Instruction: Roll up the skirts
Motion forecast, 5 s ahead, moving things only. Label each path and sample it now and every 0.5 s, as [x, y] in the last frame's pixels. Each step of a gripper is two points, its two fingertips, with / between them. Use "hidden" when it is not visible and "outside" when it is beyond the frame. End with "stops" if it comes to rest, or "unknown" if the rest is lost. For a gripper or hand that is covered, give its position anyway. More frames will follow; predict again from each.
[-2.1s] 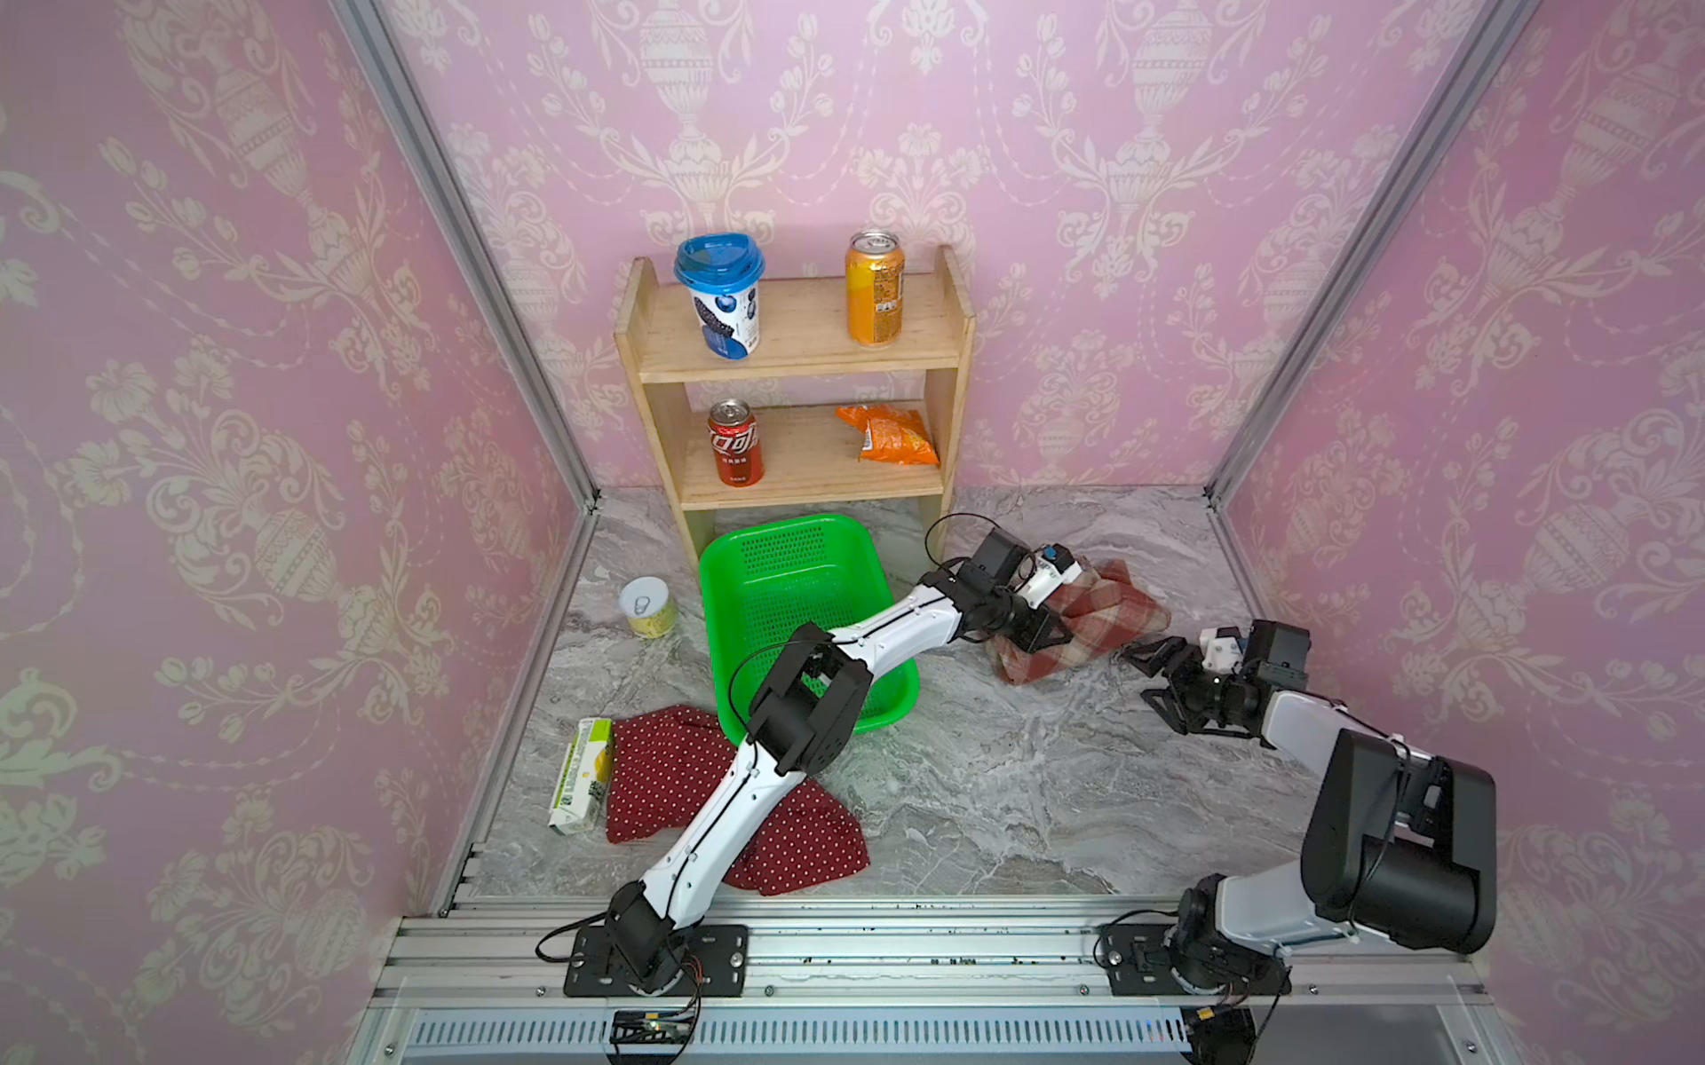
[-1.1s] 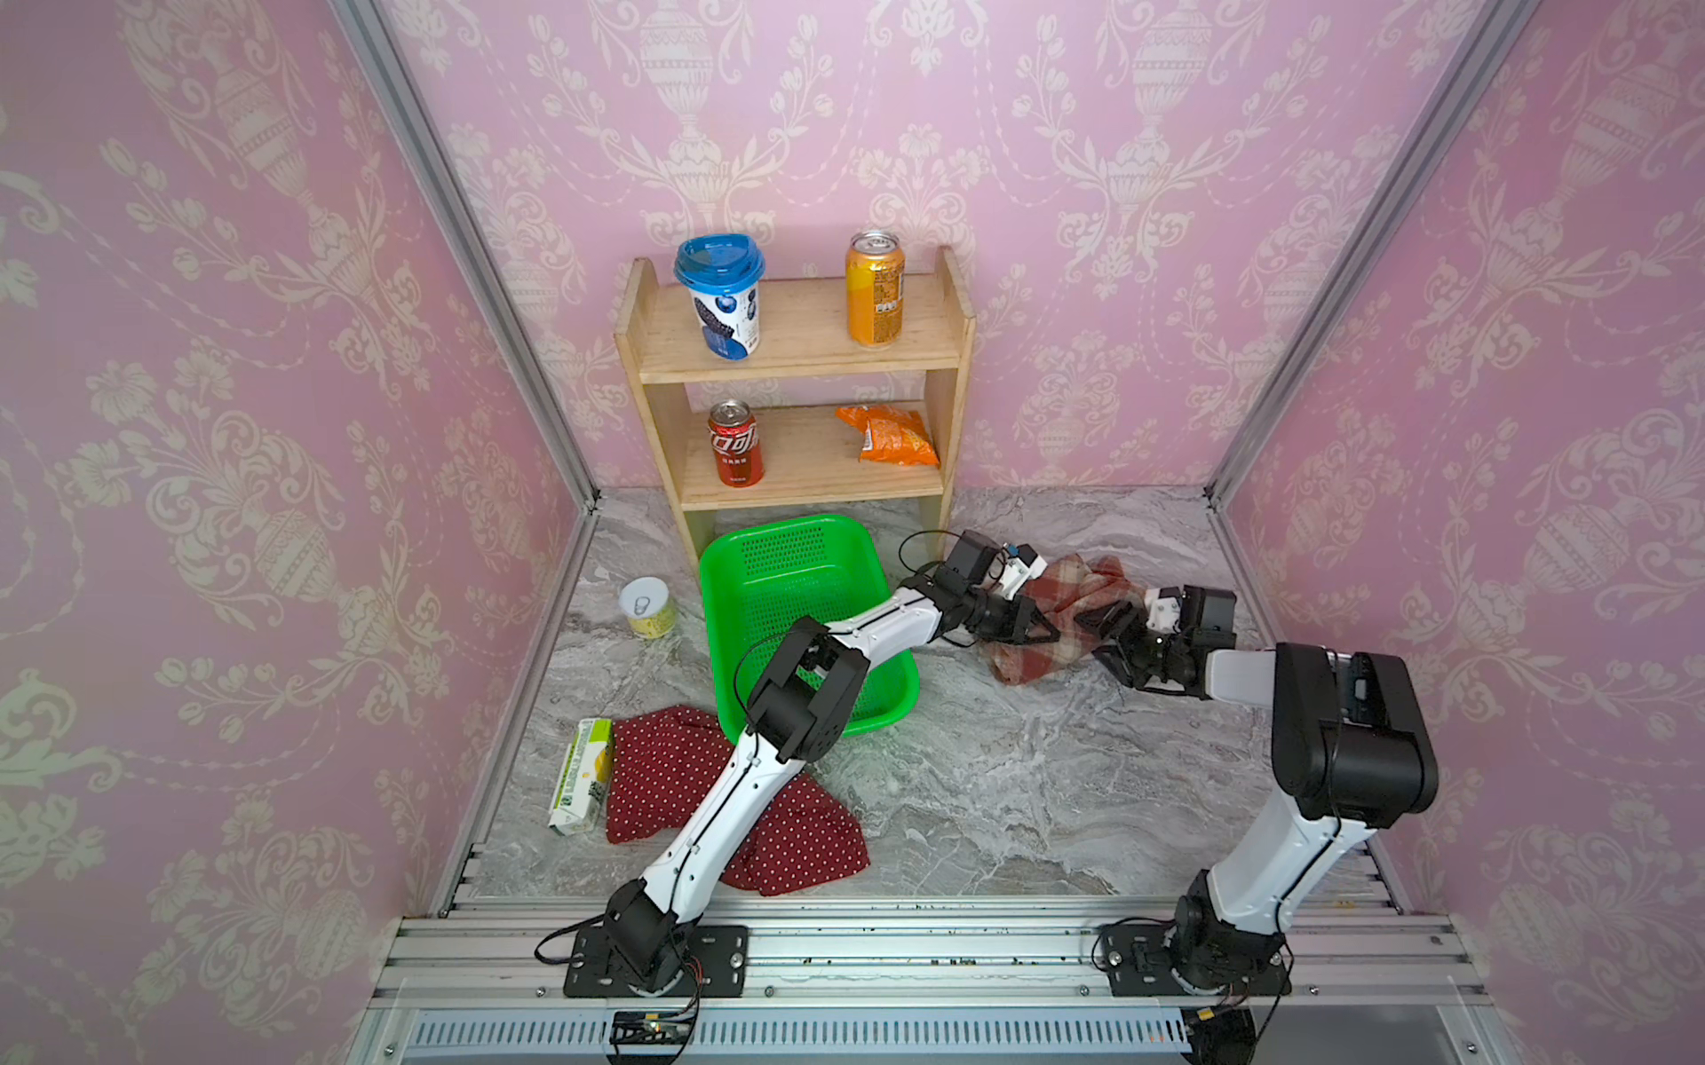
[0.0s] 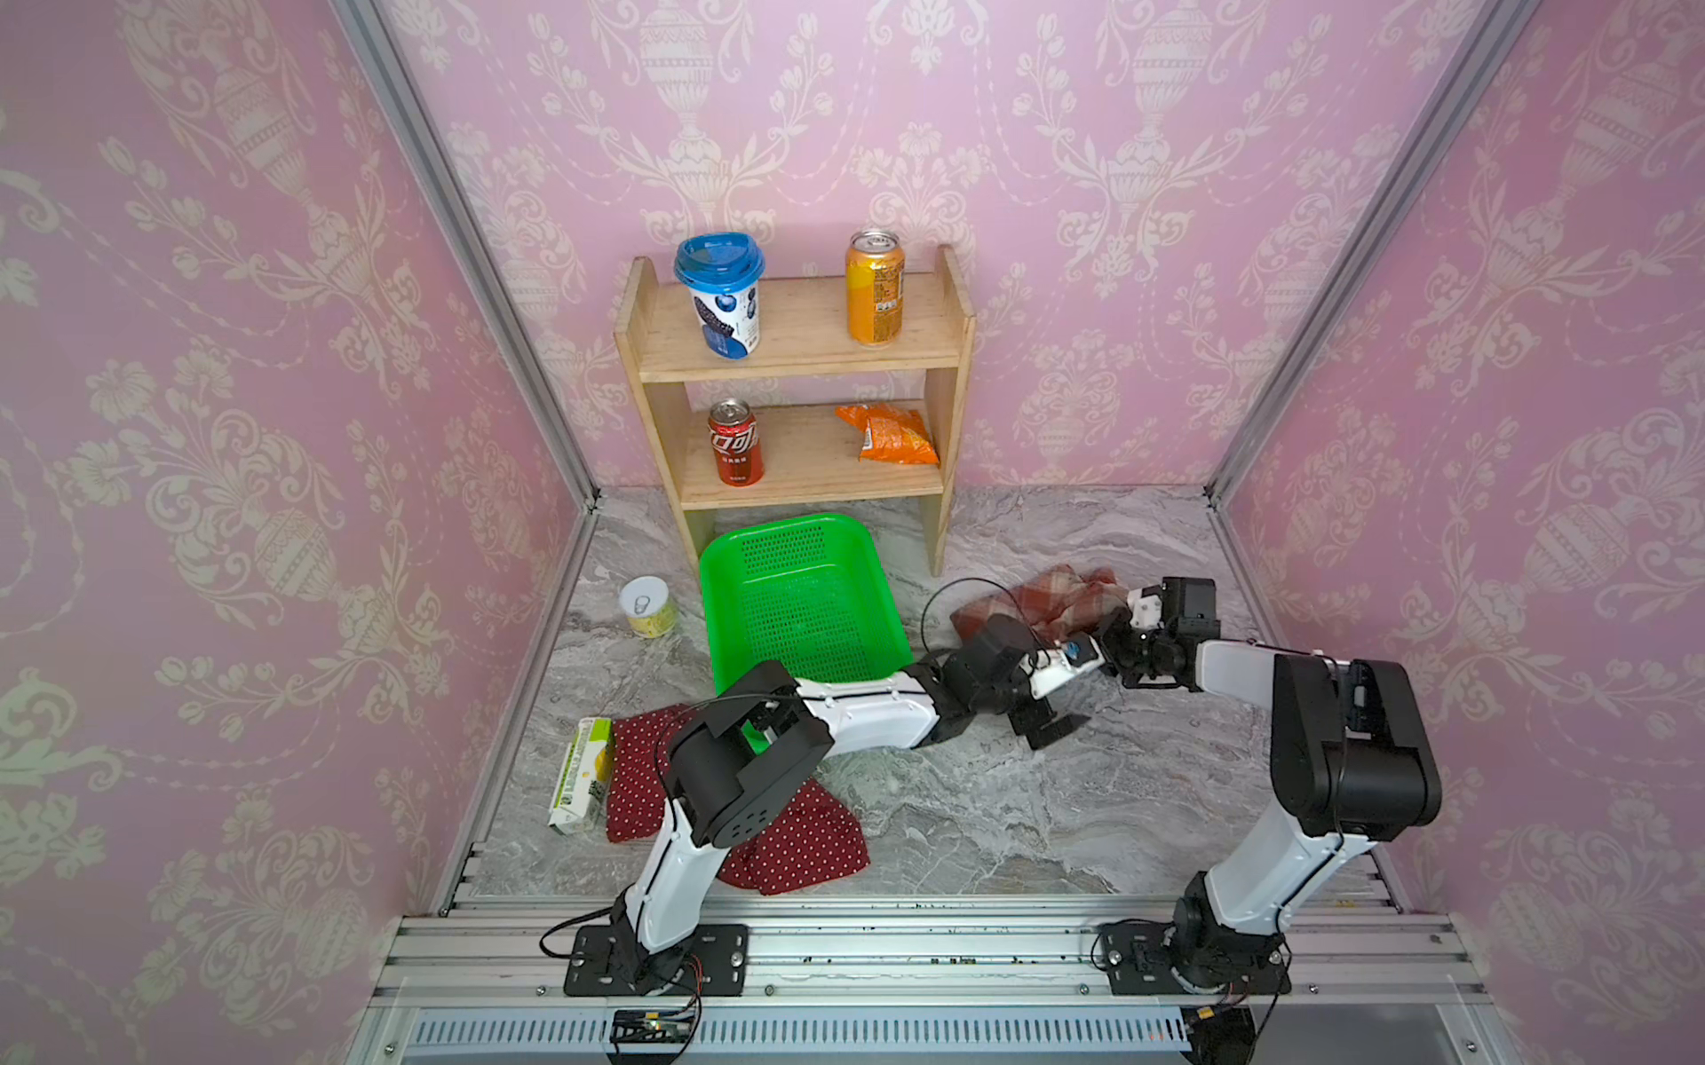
red plaid skirt: [1047, 610] [1055, 623] [1071, 626] [1083, 622] [1091, 622] [1093, 623] [1097, 623] [1098, 623] [1101, 625] [1104, 626] [1088, 624]
robot's left gripper: [1054, 652]/[1084, 716] [1067, 660]/[1084, 722] [1079, 672]/[1081, 676] [1063, 630]/[1066, 633] [1083, 640]/[1086, 641] [1080, 642]/[1082, 642] [1071, 638]/[1106, 667] [1094, 675]/[1114, 738] [1075, 654]/[1094, 709] [1086, 672]/[1088, 676] [1063, 653]/[1068, 659]
robot's right gripper: [1070, 638]/[1074, 644] [1079, 650]/[1084, 657] [1094, 651]/[1107, 675] [1096, 653]/[1115, 693] [1089, 641]/[1104, 680] [1086, 645]/[1088, 650] [1090, 651]/[1092, 656] [1090, 656]/[1093, 661] [1095, 664]/[1098, 669] [1102, 664]/[1104, 670] [1092, 648]/[1112, 695]

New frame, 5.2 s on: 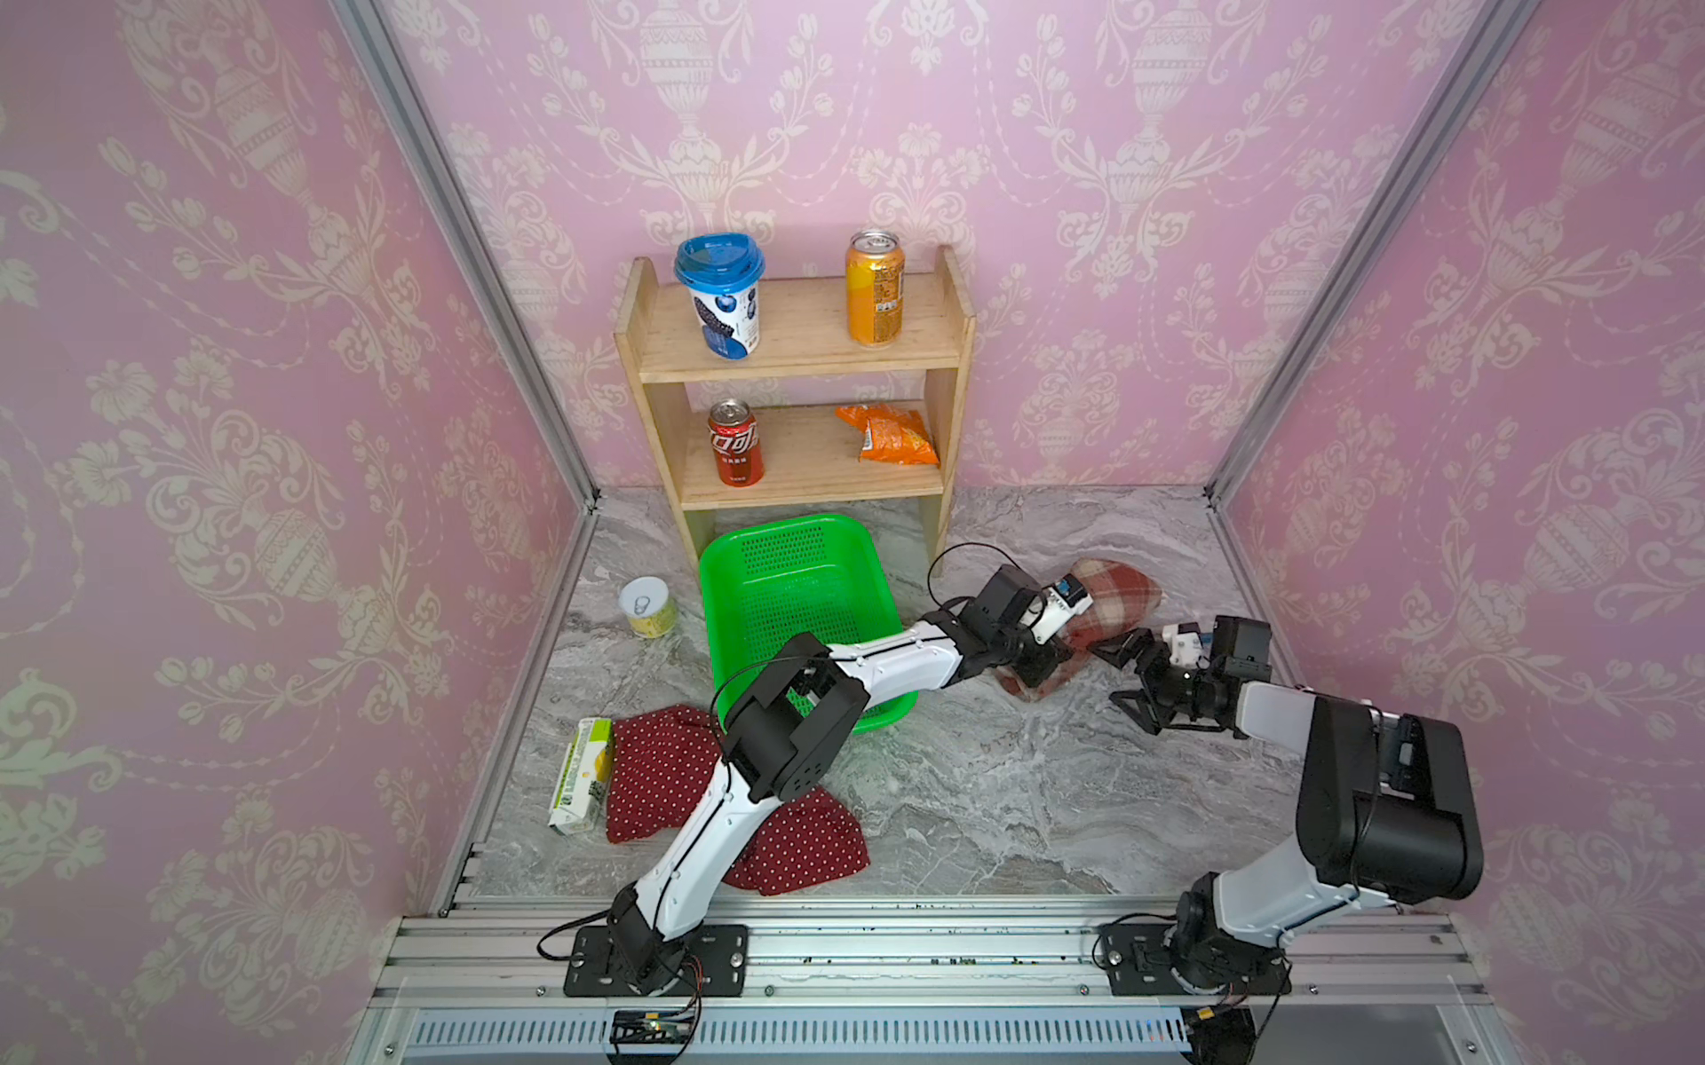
red plaid skirt: [1082, 623] [1079, 623] [1082, 641] [1077, 651] [985, 650] [879, 647] [832, 636] [879, 656] [926, 666] stops
green plastic basket: [805, 628] [805, 628] [805, 628] [805, 628] [805, 628] [805, 628] [810, 635] [850, 650] [894, 663] stops
robot's left gripper: [1065, 649]/[1070, 654] [1063, 643]/[1068, 647] [1078, 654]/[1082, 658] [1067, 635]/[1095, 665] [962, 553]/[1013, 586] [842, 561]/[903, 583] [823, 587]/[884, 609] stops
robot's right gripper: [1089, 647]/[1110, 694] [1073, 622]/[1089, 667] [1062, 614]/[1080, 655] [1062, 646]/[1068, 655] [1030, 587]/[1040, 591] [856, 621]/[865, 622] [798, 614]/[807, 615] [869, 675]/[881, 674] [917, 654]/[930, 652] [896, 661]/[936, 652] [884, 634]/[943, 622]

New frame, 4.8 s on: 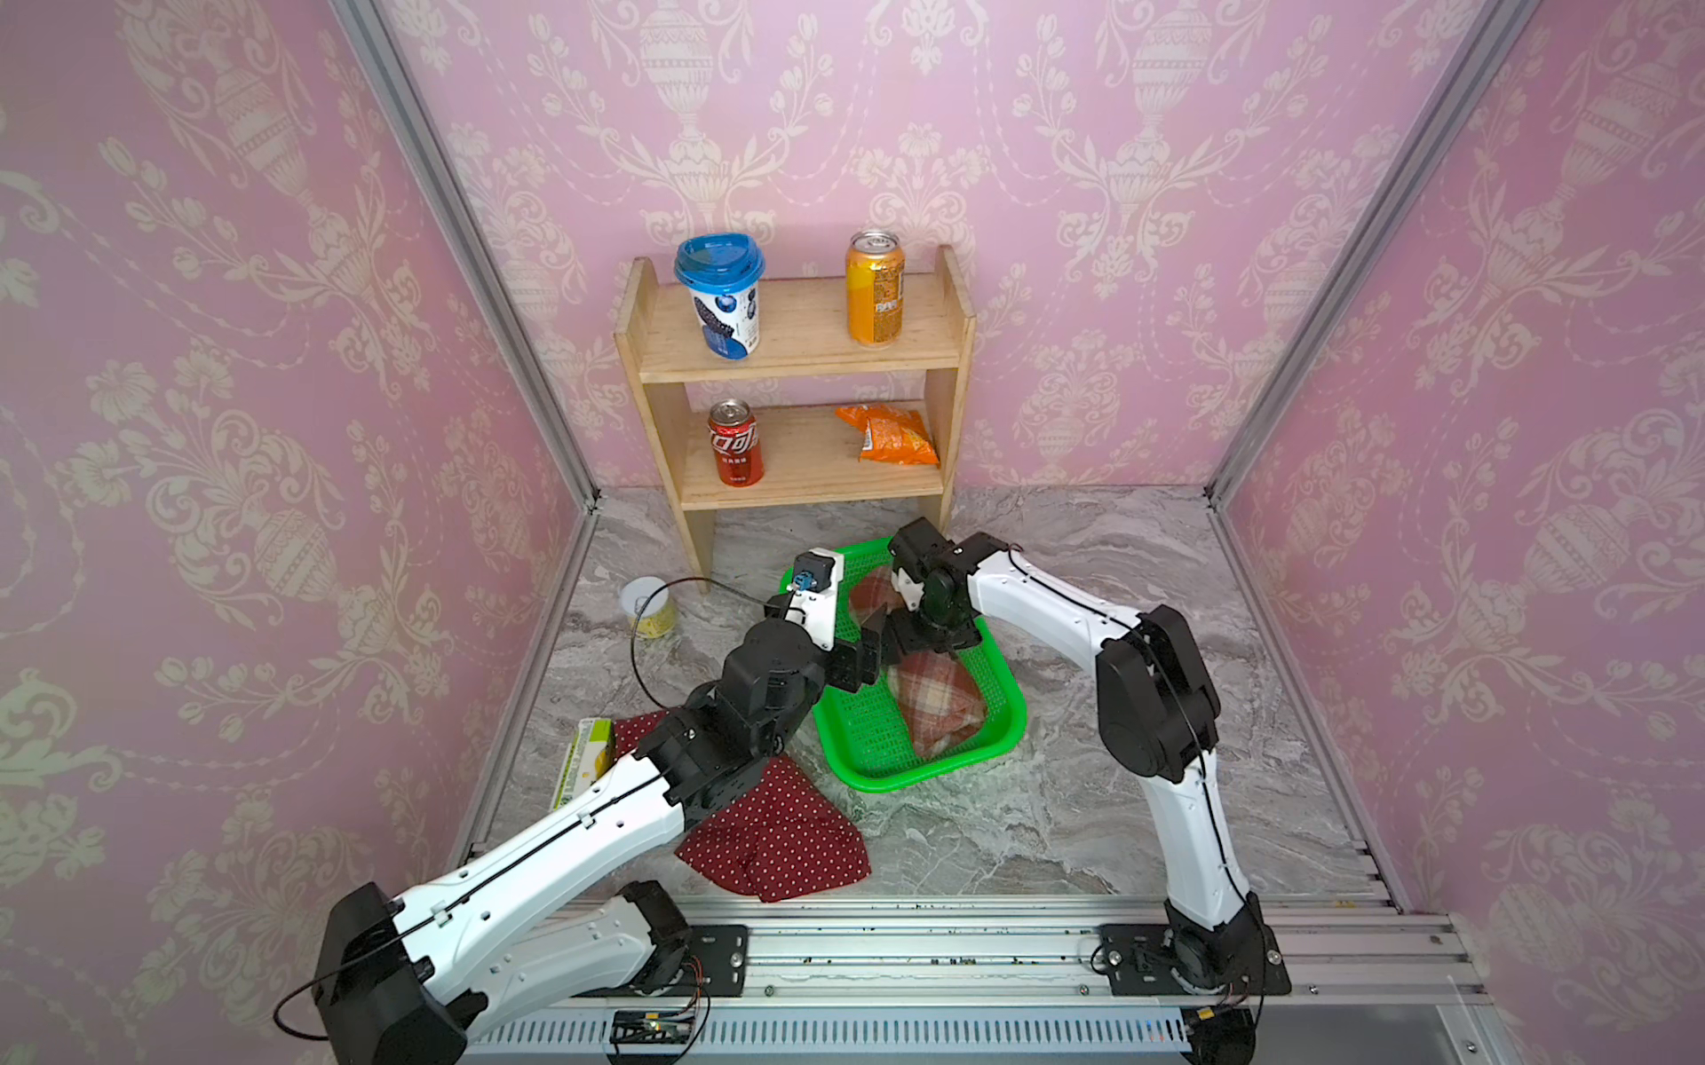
red plaid skirt: [922, 666] [922, 663] [918, 661] [924, 671] [987, 678] [1069, 624] [1093, 568] [1095, 546] stops
green plastic basket: [903, 663] [903, 663] [902, 664] [912, 673] [971, 676] [1050, 614] [1082, 550] [1089, 528] stops
robot's left gripper: [823, 590]/[885, 609] [826, 593]/[888, 612] [823, 603]/[883, 621] [808, 605]/[870, 622] [827, 614]/[884, 632] [837, 622]/[893, 640] [843, 625]/[897, 644] [847, 627]/[900, 646] [790, 592]/[851, 601] [753, 581]/[814, 582] [726, 587]/[787, 581]
robot's right gripper: [885, 659]/[942, 646] [921, 627]/[982, 615] [957, 643]/[992, 637] [968, 663]/[971, 663] [1049, 693]/[1053, 694] [1139, 651]/[1143, 655] [1134, 609]/[1136, 614] [1099, 531]/[1121, 582] [1036, 594]/[1097, 620] [856, 792]/[902, 751] [824, 856]/[847, 818]

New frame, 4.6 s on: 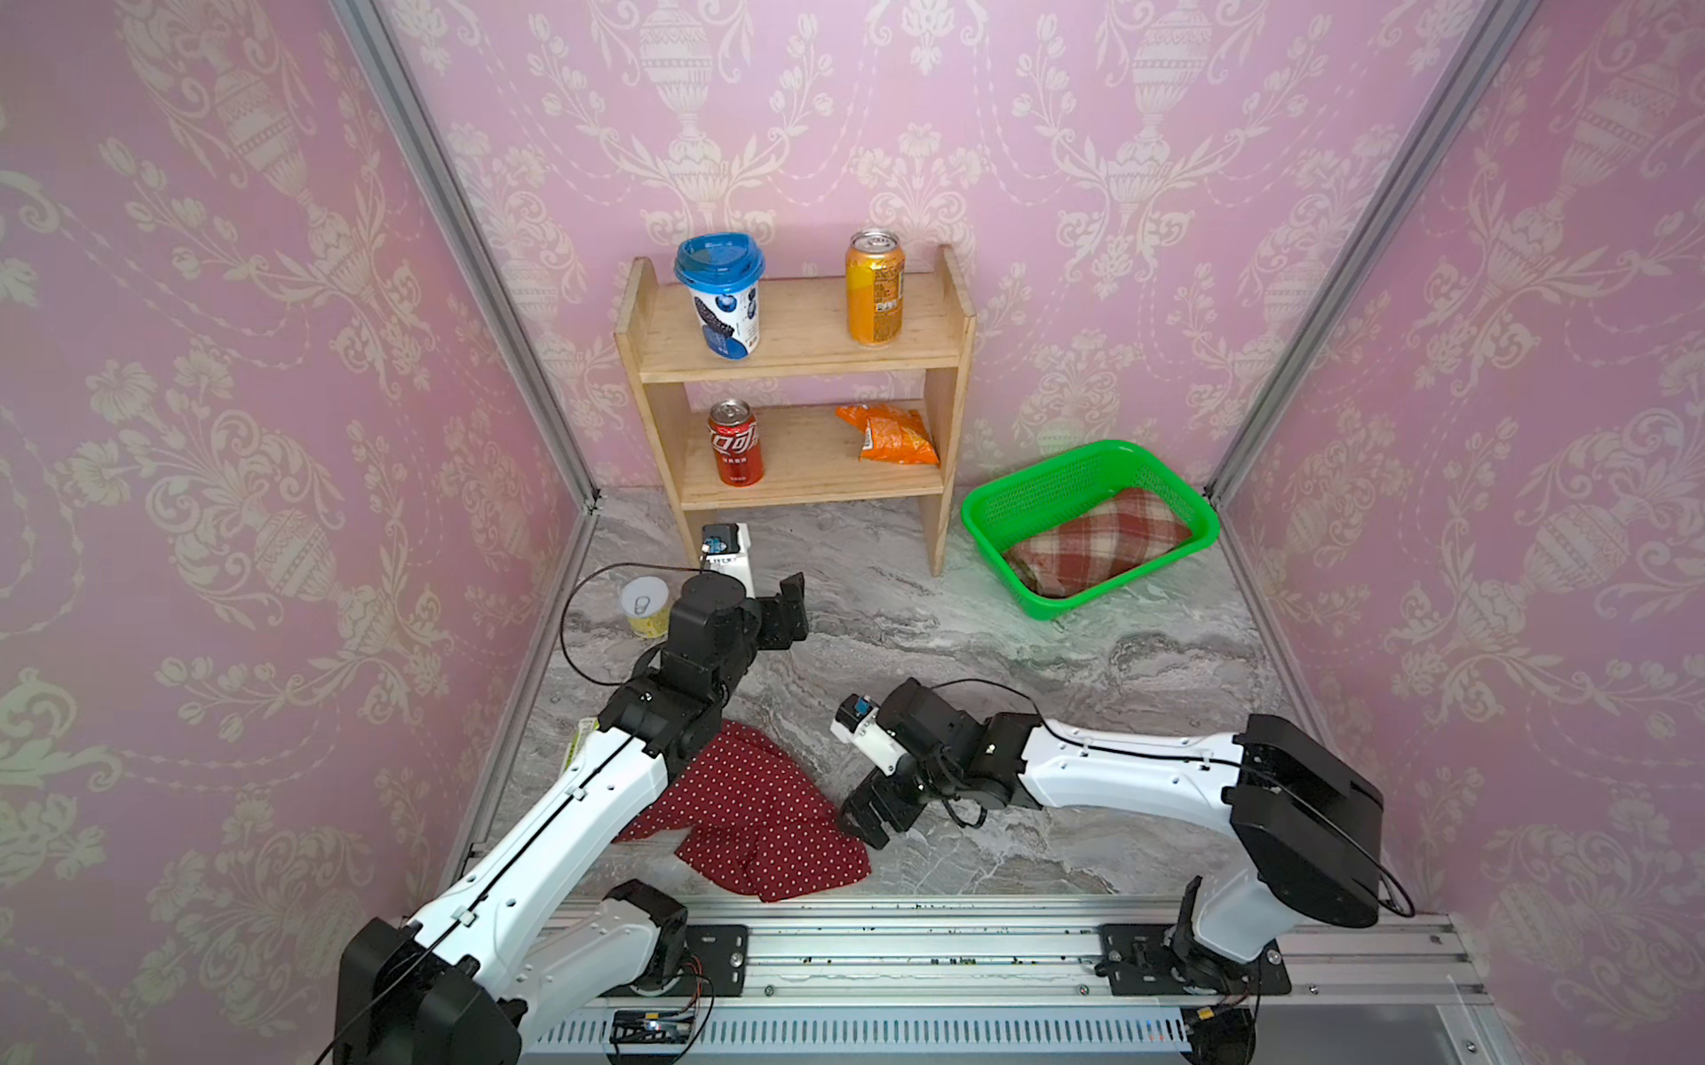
red polka-dot skirt: [733, 801] [739, 801] [828, 753] [896, 716] [914, 695] [926, 687] [955, 674] [980, 678] [977, 675] [969, 648] [949, 593]
robot's left gripper: [740, 582]/[802, 580] [724, 589]/[785, 583] [765, 605]/[822, 608] [881, 641]/[924, 683] [913, 679]/[946, 727] [884, 687]/[902, 708] [882, 636]/[888, 641] [911, 666]/[928, 686] [926, 669]/[927, 671] [868, 548]/[870, 549] [852, 505]/[854, 507]
robot's right gripper: [838, 823]/[879, 775] [834, 838]/[838, 832] [927, 675]/[928, 674] [986, 614]/[987, 614] [996, 591]/[997, 591] [1011, 588]/[1013, 588] [1038, 572]/[1040, 572] [1029, 584]/[1030, 584] [1029, 587]/[1031, 587] [1054, 536]/[1056, 536] [1044, 463]/[1046, 463]

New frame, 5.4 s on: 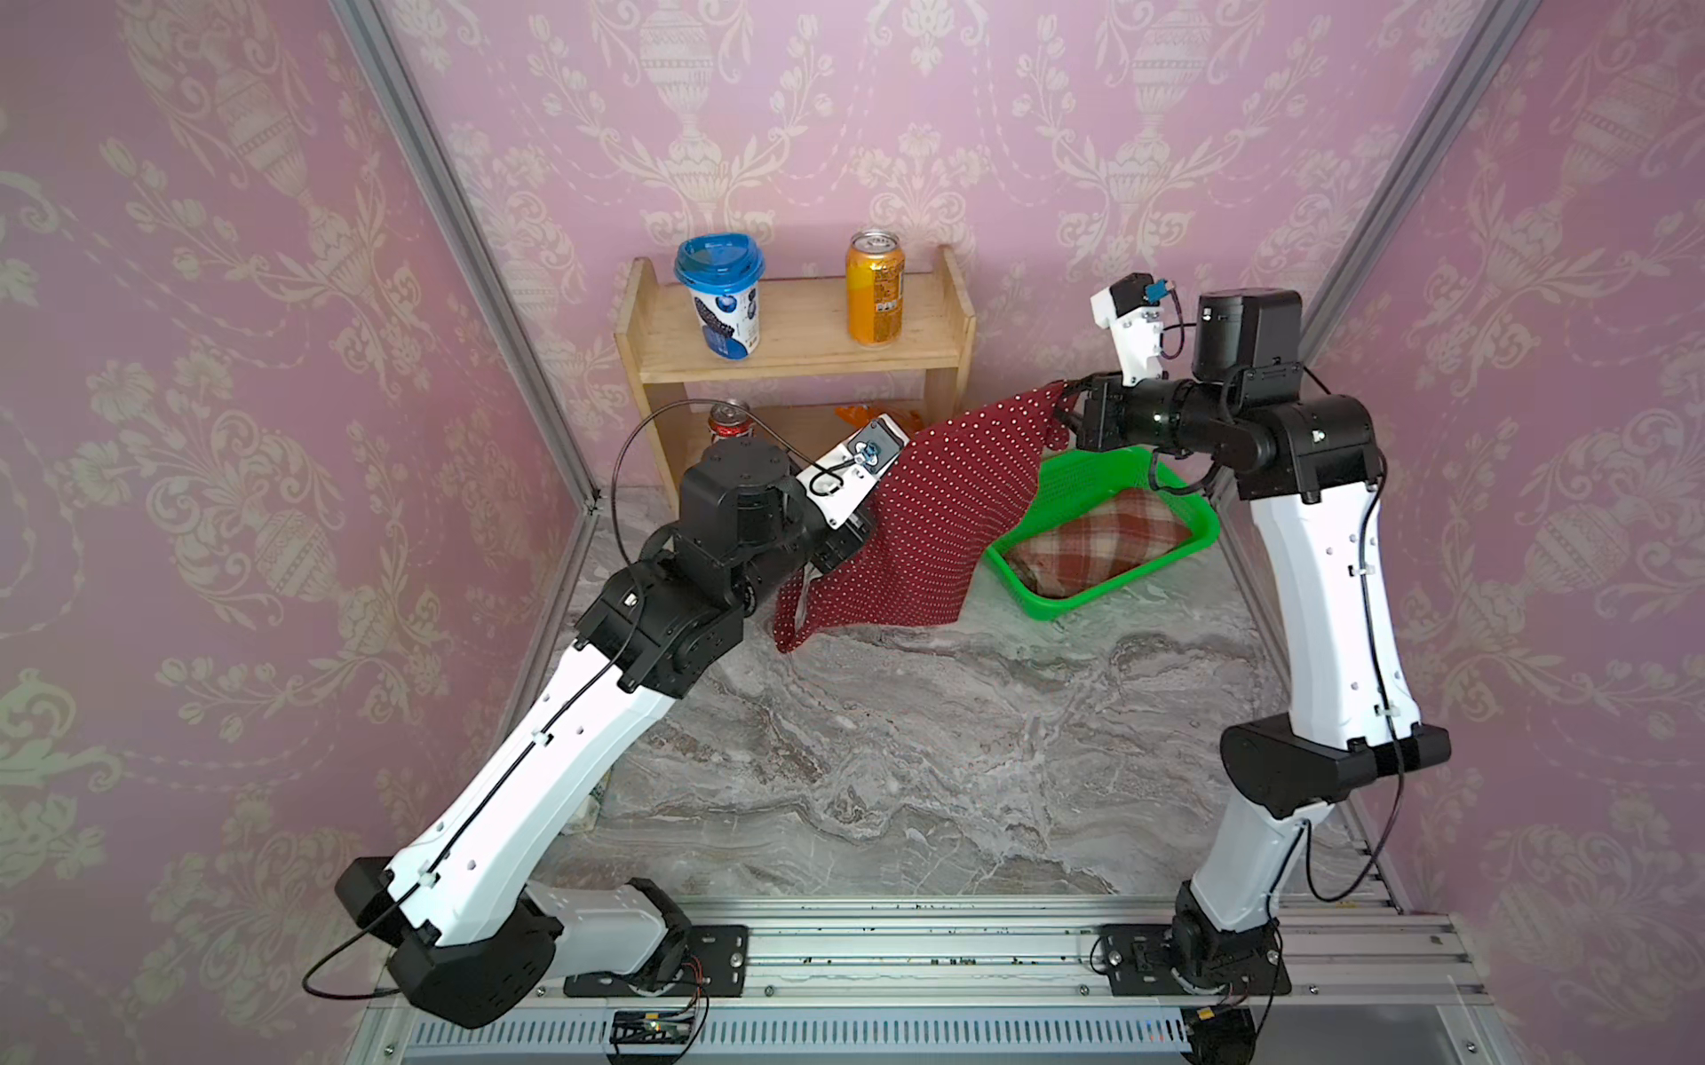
red polka-dot skirt: [916, 527] [954, 666] [967, 698] [969, 634] [998, 636] [937, 600] [916, 594] [953, 746] [945, 752] [937, 753] [932, 745]
robot's left gripper: [858, 466]/[860, 468] [940, 739]/[941, 742] [955, 772]/[956, 774] [922, 647]/[923, 649] [922, 644]/[923, 647] [824, 504]/[826, 506] [945, 711]/[946, 713] [1000, 794]/[1000, 796] [907, 797]/[908, 799] [861, 791]/[863, 792] [821, 812]/[863, 824]
robot's right gripper: [1050, 400]/[1051, 400] [1081, 642]/[1083, 642] [1077, 649]/[1079, 649] [1071, 488]/[1073, 488] [1098, 498]/[1100, 498] [991, 389]/[991, 389] [1051, 551]/[1052, 551] [1075, 628]/[1077, 628] [955, 619]/[956, 618] [913, 640]/[915, 640] [901, 598]/[950, 587]

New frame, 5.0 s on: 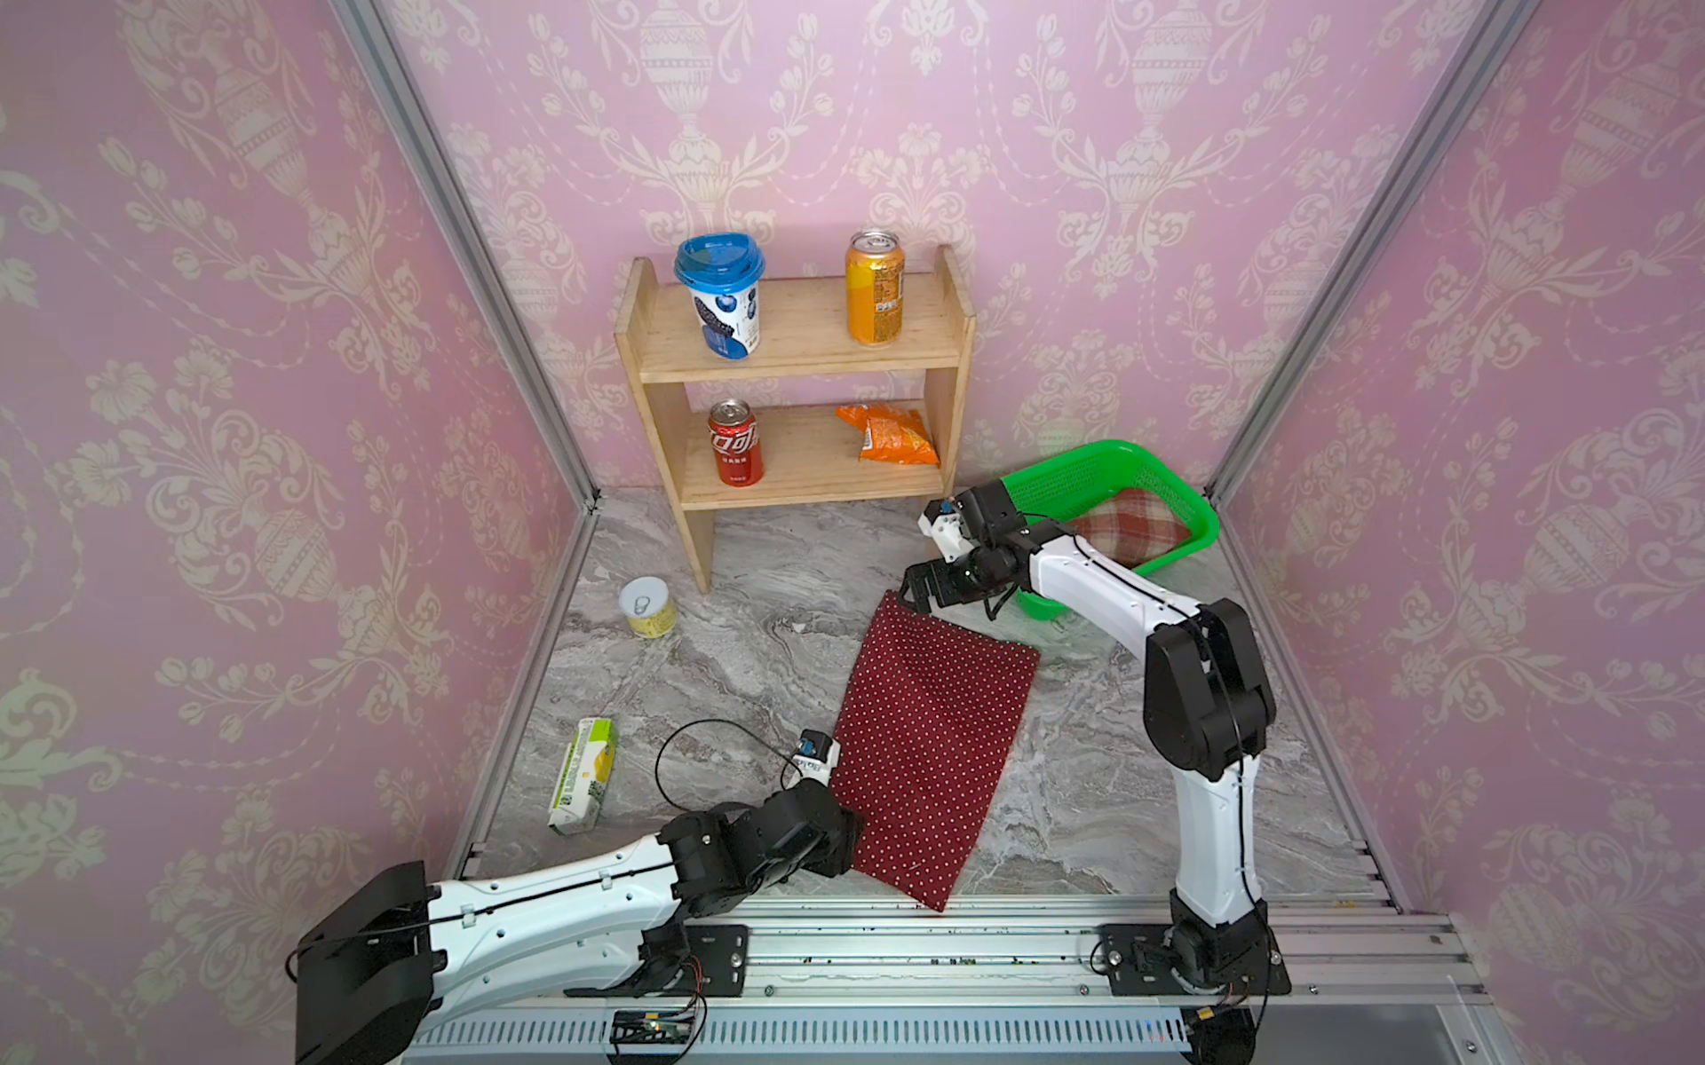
red polka-dot skirt: [932, 745] [932, 745] [930, 745] [906, 740] [897, 732] [889, 723] [891, 717] [895, 711] [922, 655] stops
robot's left gripper: [821, 812]/[863, 824] [836, 801]/[879, 818] [829, 792]/[874, 812] [805, 772]/[852, 792] [792, 766]/[842, 787] [786, 724]/[843, 746] [773, 688]/[834, 705] [783, 690]/[843, 714] [924, 712]/[963, 782] [986, 722]/[993, 791] [1008, 743]/[1003, 802]
robot's right gripper: [901, 598]/[950, 587] [1008, 639]/[1044, 642] [1003, 653]/[1030, 660] [970, 631]/[971, 631] [909, 585]/[952, 588] [973, 738]/[1003, 737] [950, 846]/[984, 842] [982, 809]/[987, 809] [1035, 664]/[1046, 669] [1052, 625]/[1093, 651] [1080, 621]/[1117, 653]

